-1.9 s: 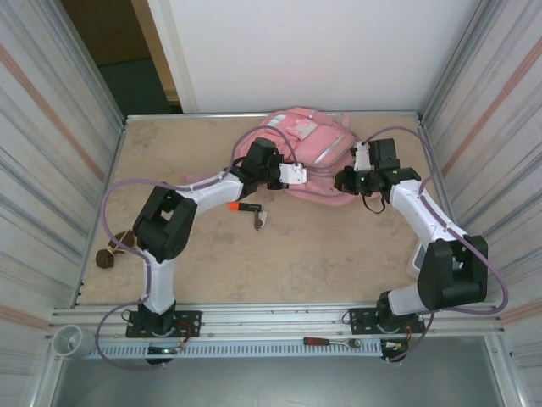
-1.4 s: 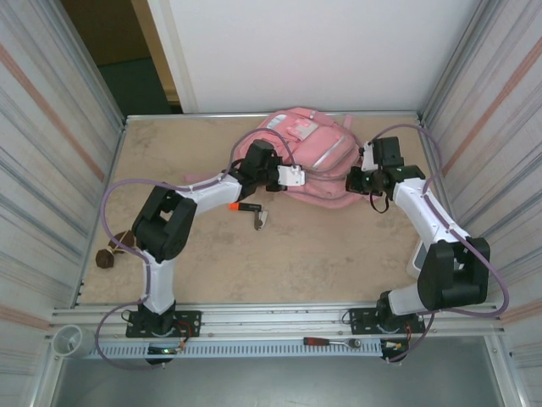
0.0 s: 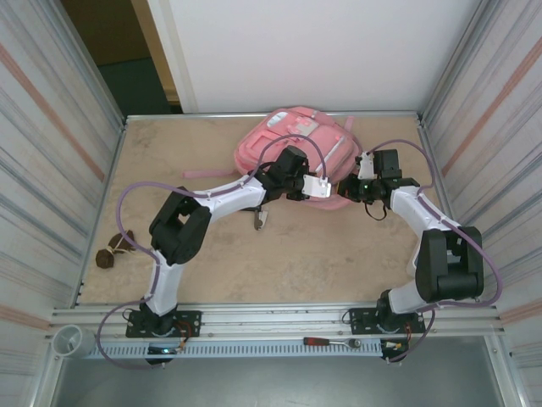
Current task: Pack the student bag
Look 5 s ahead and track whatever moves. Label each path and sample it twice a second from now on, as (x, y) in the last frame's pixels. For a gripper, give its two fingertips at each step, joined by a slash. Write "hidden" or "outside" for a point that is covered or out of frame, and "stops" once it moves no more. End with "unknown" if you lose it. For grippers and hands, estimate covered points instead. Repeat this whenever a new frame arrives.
pink backpack: (298, 156) (298, 156) (298, 156) (297, 157) (297, 161) (296, 164) (296, 165) (300, 165) (300, 165) (304, 168) (309, 171)
robot's left gripper: (314, 180)/(314, 185) (315, 183)/(315, 184) (314, 183)/(314, 183) (305, 180)/(305, 180) (289, 159)/(293, 179) (305, 178)/(307, 193) (302, 184)/(302, 185) (283, 168)/(287, 185) (306, 169)/(308, 187) (308, 178)/(308, 181) (308, 184)/(308, 186)
robot's right gripper: (337, 189)/(337, 189) (334, 189)/(335, 190) (334, 190)/(334, 190) (341, 186)/(341, 186) (326, 184)/(326, 184) (316, 186)/(316, 186) (334, 185)/(334, 185) (334, 181)/(334, 181) (322, 182)/(322, 182) (328, 182)/(328, 182) (355, 180)/(355, 181)

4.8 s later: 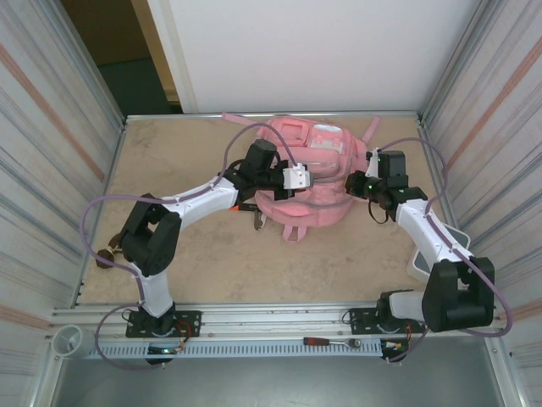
pink backpack: (309, 171) (309, 172) (309, 172) (309, 172) (316, 171) (329, 167) (311, 151) (306, 154) stops
robot's left gripper: (308, 181)/(308, 183) (308, 184)/(308, 186) (306, 181)/(307, 183) (305, 183)/(305, 185) (309, 187)/(309, 189) (317, 171)/(318, 173) (258, 134)/(262, 136) (221, 146)/(240, 146) (269, 150)/(294, 162) (266, 155)/(290, 169) (264, 155)/(284, 166)
robot's right gripper: (349, 181)/(350, 181) (354, 176)/(354, 176) (353, 172)/(355, 173) (369, 158)/(383, 167) (360, 149)/(373, 159) (388, 163)/(388, 163) (351, 184)/(351, 184) (320, 179)/(329, 182) (332, 172)/(344, 178) stops

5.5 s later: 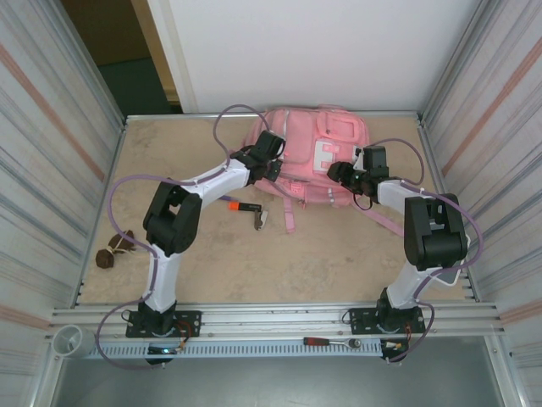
robot's left gripper: (264, 161)/(274, 166) (270, 164)/(274, 166) (271, 166)/(273, 167) (274, 165)/(276, 166) (274, 167)/(276, 168) (271, 169)/(274, 170) (268, 169)/(272, 171) (266, 168)/(271, 170) (267, 168)/(270, 170) (265, 169)/(266, 170) (270, 170)/(271, 171)
robot's right gripper: (330, 172)/(341, 178) (330, 172)/(341, 178) (333, 170)/(345, 177) (311, 165)/(325, 171) (302, 155)/(312, 161) (303, 157)/(304, 157) (303, 157)/(303, 157) (303, 157)/(303, 157) (303, 157)/(304, 157) (305, 160)/(306, 160) (314, 160)/(314, 160)

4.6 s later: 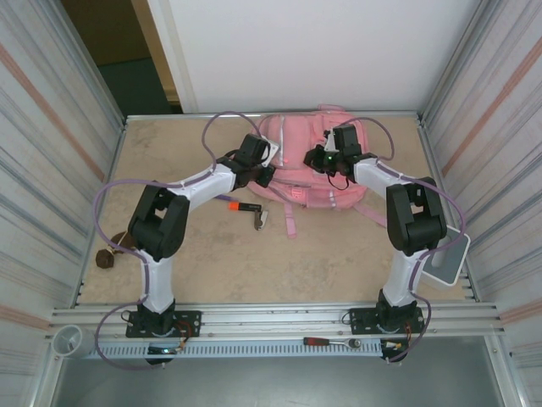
pink backpack: (307, 159) (314, 162) (326, 165) (325, 165) (324, 165) (325, 166) (326, 166) stops
robot's left gripper: (265, 170)/(266, 170) (272, 171)/(273, 172) (296, 185)/(296, 186) (302, 188)/(303, 189) (303, 188)/(303, 189) (296, 185)/(297, 186) (291, 175)/(292, 176) (313, 180)/(314, 181) (312, 180)/(313, 181) (301, 184)/(302, 185) (289, 183)/(289, 184)
robot's right gripper: (306, 160)/(306, 160) (315, 160)/(316, 160) (333, 158)/(339, 161) (332, 190)/(346, 201) (335, 182)/(345, 191) (349, 183)/(350, 184) (353, 174)/(353, 174) (365, 161)/(376, 170) (333, 196)/(349, 206) (347, 200)/(347, 200) (355, 198)/(355, 198)

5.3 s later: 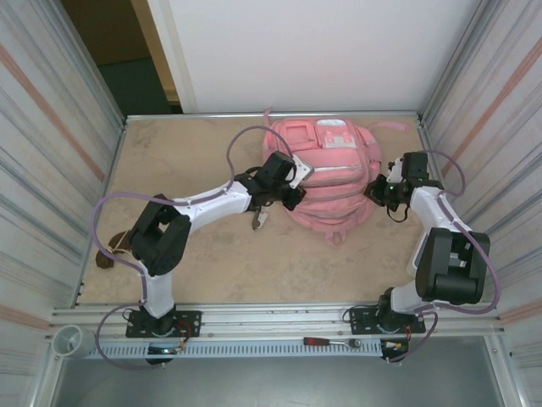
robot's left gripper: (302, 193)/(303, 194) (286, 180)/(287, 181) (279, 165)/(284, 169) (234, 166)/(252, 171) (221, 190)/(241, 192) (221, 202)/(240, 204) (239, 211)/(257, 216) (254, 221)/(268, 227) (264, 206)/(272, 210) (303, 156)/(313, 159) (295, 157)/(311, 160)
robot's right gripper: (365, 193)/(365, 193) (364, 200)/(364, 200) (360, 199)/(360, 199) (321, 205)/(331, 208) (303, 180)/(325, 171) (297, 174)/(310, 166) (306, 163)/(307, 162) (309, 159)/(311, 158) (316, 154)/(317, 153) (319, 142)/(319, 142) (318, 141)/(319, 141)

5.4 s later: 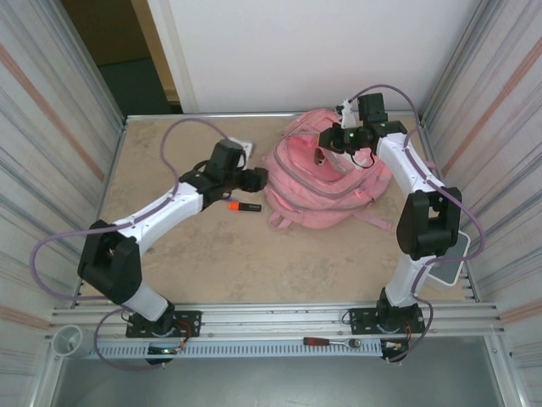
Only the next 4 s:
purple pen: (219, 197) hidden hidden hidden (219, 197) (219, 197) (219, 194) (216, 185) (214, 177)
robot's left gripper: (244, 171)/(264, 175) (234, 199)/(253, 205) (245, 199)/(263, 209) (214, 185)/(233, 199) (199, 190)/(216, 205) (207, 188)/(222, 201) (215, 193)/(224, 201) (214, 192)/(216, 194) (232, 157)/(235, 157)

